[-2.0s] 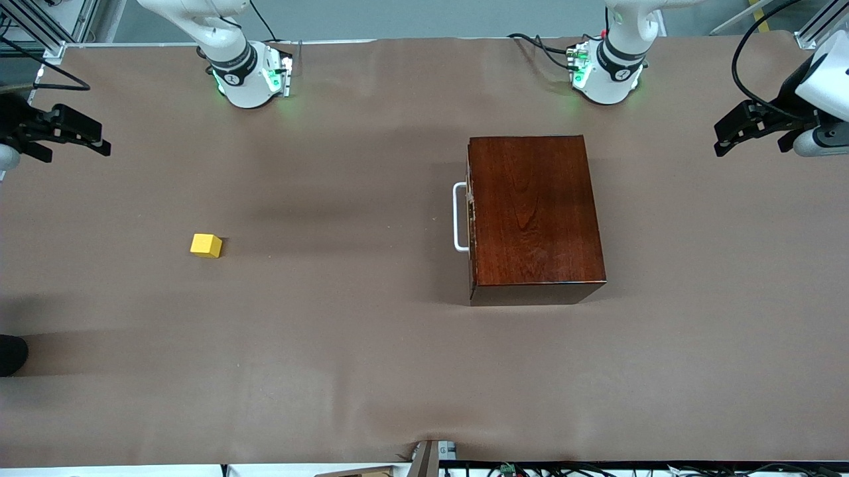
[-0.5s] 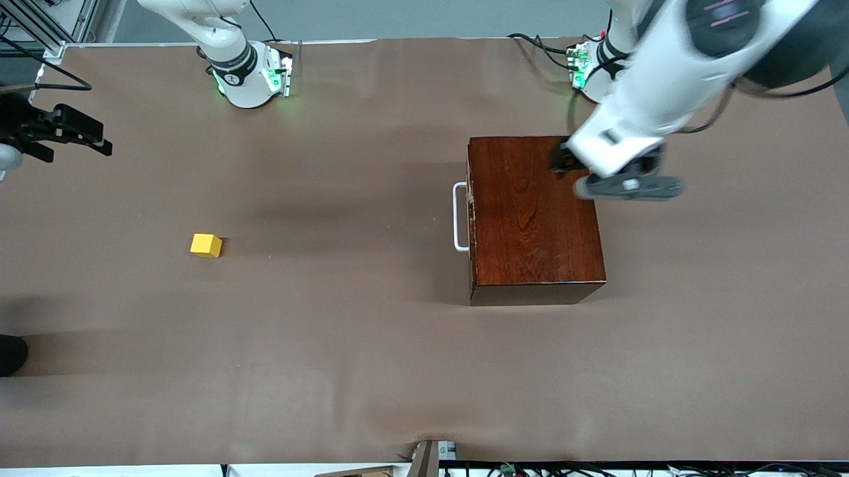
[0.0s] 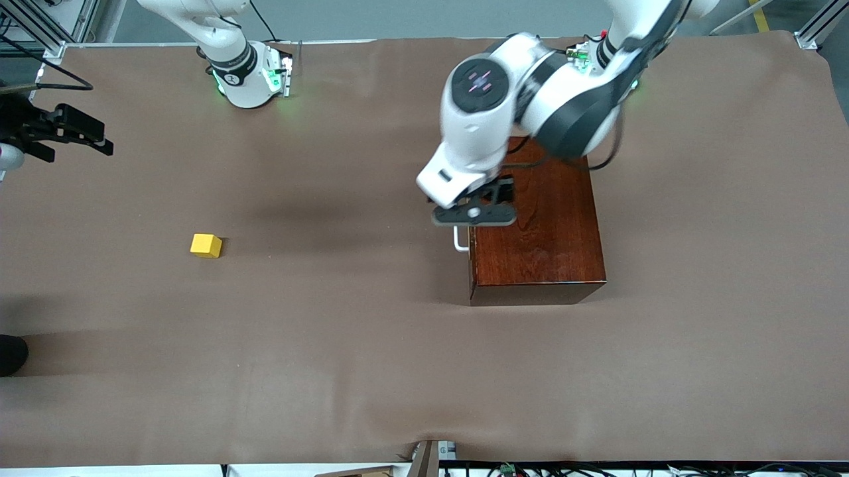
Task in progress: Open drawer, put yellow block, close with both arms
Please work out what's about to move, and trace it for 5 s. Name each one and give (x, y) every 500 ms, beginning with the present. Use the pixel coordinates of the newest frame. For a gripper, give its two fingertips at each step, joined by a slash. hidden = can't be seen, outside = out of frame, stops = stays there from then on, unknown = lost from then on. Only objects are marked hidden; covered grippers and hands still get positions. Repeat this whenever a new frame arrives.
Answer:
wooden drawer with white handle: (524, 219) (524, 219) (524, 219) (523, 219) (517, 219) (497, 219) (488, 219) stops
robot's left gripper: (447, 206)/(492, 206) (412, 215)/(452, 212) (415, 220)/(453, 215) (426, 218)/(462, 212) (415, 225)/(450, 216) (394, 226)/(429, 216) (384, 228)/(419, 216) stops
robot's right gripper: (56, 156)/(110, 150) (56, 156)/(110, 150) (56, 156)/(110, 150) (56, 156)/(110, 150) (56, 156)/(110, 150) (55, 156)/(109, 150) (39, 157)/(95, 152) (29, 163)/(87, 161) (30, 190)/(85, 190) (48, 212)/(99, 212) (68, 227)/(116, 228)

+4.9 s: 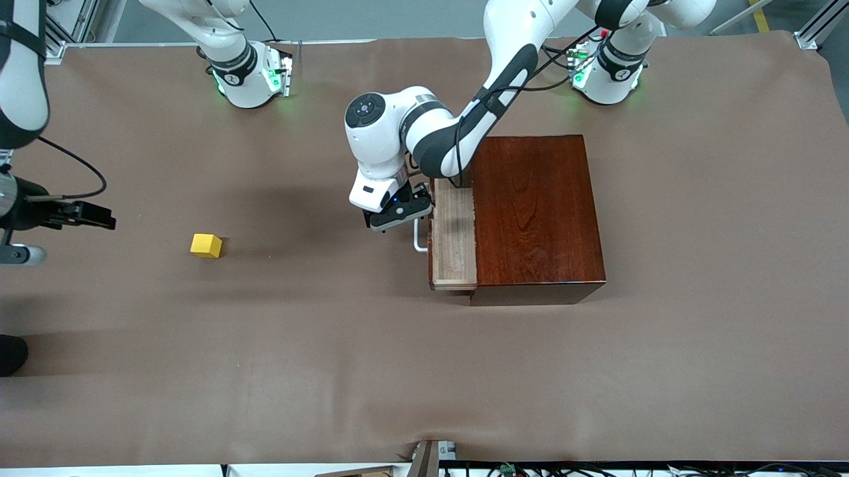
wooden drawer with white handle: (486, 219) (477, 219) (473, 219) (462, 219) stops
robot's left gripper: (384, 229)/(419, 217) (372, 222)/(408, 214) (368, 221)/(405, 214) (354, 214)/(392, 214) (355, 223)/(393, 223) (392, 218)/(439, 212) (509, 211)/(561, 197) (590, 200)/(647, 192) (637, 181)/(696, 173) (673, 168)/(734, 164) (683, 161)/(745, 163)
robot's right gripper: (62, 224)/(111, 224) (85, 235)/(130, 235) (110, 246)/(152, 246) (135, 247)/(173, 247) (151, 249)/(187, 250) (172, 250)/(206, 252) (183, 249)/(215, 251) (190, 247)/(214, 249) (193, 246)/(211, 248) (180, 242)/(200, 244) (200, 236)/(222, 240)

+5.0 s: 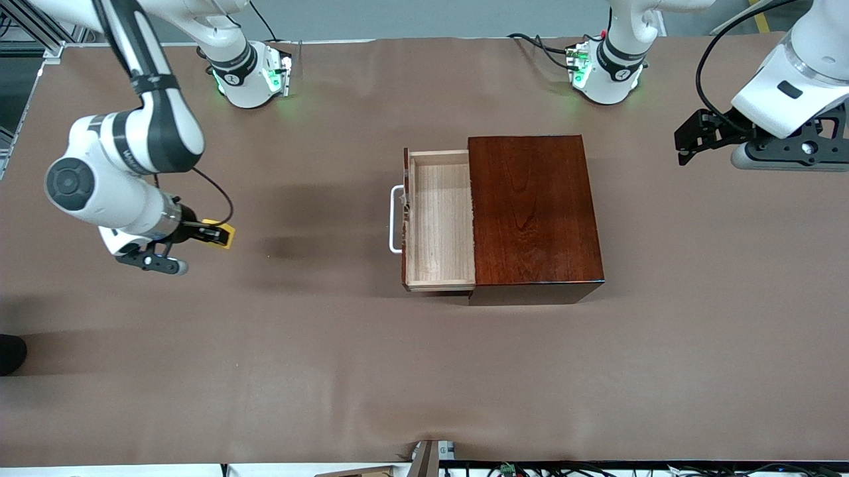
yellow block: (219, 235) (268, 223) (317, 211) (367, 200) (411, 193) (430, 194) (432, 200) (432, 204) stops
robot's left gripper: (683, 161)/(745, 163) (685, 146)/(745, 150) (707, 148)/(768, 153) (697, 145)/(758, 152) (703, 143)/(766, 149) (712, 144)/(774, 149) (706, 149)/(766, 154) (678, 150)/(737, 159) (637, 155)/(693, 169) (568, 166)/(620, 177) (491, 179)/(539, 177)
robot's right gripper: (202, 236)/(223, 240) (245, 229)/(266, 237) (309, 208)/(328, 221) (350, 195)/(365, 212) (400, 188)/(409, 209) (422, 189)/(428, 210) (423, 196)/(428, 217) (425, 196)/(430, 217) (423, 190)/(431, 225) (408, 192)/(415, 231) (343, 204)/(359, 245)

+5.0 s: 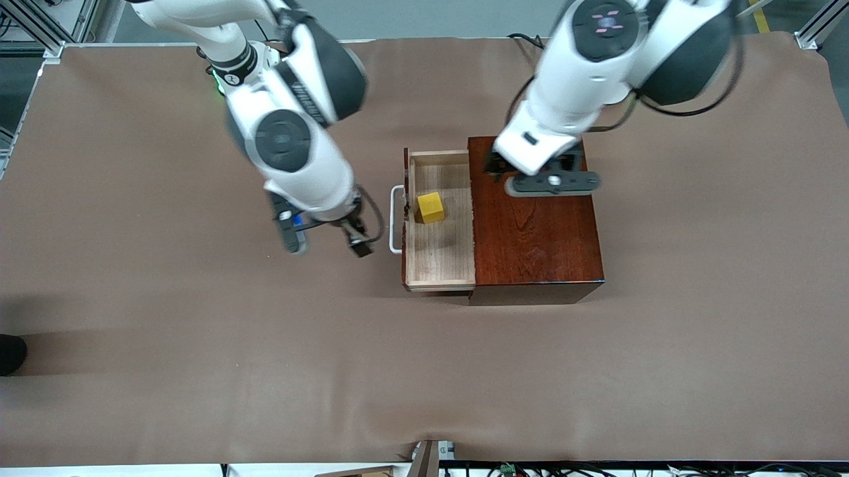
yellow block: (430, 207) (430, 207) (430, 207) (430, 207) (430, 207) (430, 207) (435, 207) (446, 206) (459, 205) (471, 205) hidden
wooden drawer with white handle: (460, 219) (460, 219) (460, 219) (460, 219) (460, 219) (460, 219) (466, 219) (476, 219) (491, 219) (504, 219) (519, 219)
robot's left gripper: (498, 178)/(547, 177) (422, 197)/(465, 186) (366, 219)/(402, 202) (341, 229)/(371, 210) (344, 226)/(370, 205) (356, 230)/(381, 207) (365, 234)/(390, 210) (379, 236)/(402, 211) (394, 238)/(415, 210) (406, 238)/(426, 209) (425, 237)/(442, 205)
robot's right gripper: (351, 203)/(367, 244) (273, 212)/(299, 250) (201, 211)/(237, 240) (145, 197)/(191, 212) (72, 171)/(127, 166) (42, 159)/(97, 151) (67, 152)/(121, 142) (64, 153)/(119, 142) (54, 154)/(111, 145) stops

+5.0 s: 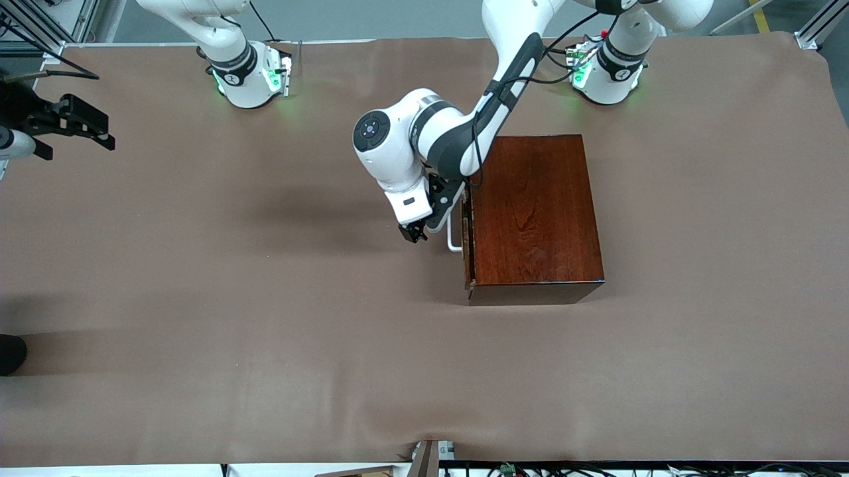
robot's left gripper: (423, 237)/(441, 206) (433, 237)/(449, 205) (433, 238)/(449, 205) (441, 252)/(466, 221) (515, 255)/(553, 226) (603, 238)/(652, 217) (651, 214)/(705, 199) (699, 198)/(758, 188) (727, 180)/(789, 177) (712, 163)/(773, 162) (717, 157)/(780, 156)

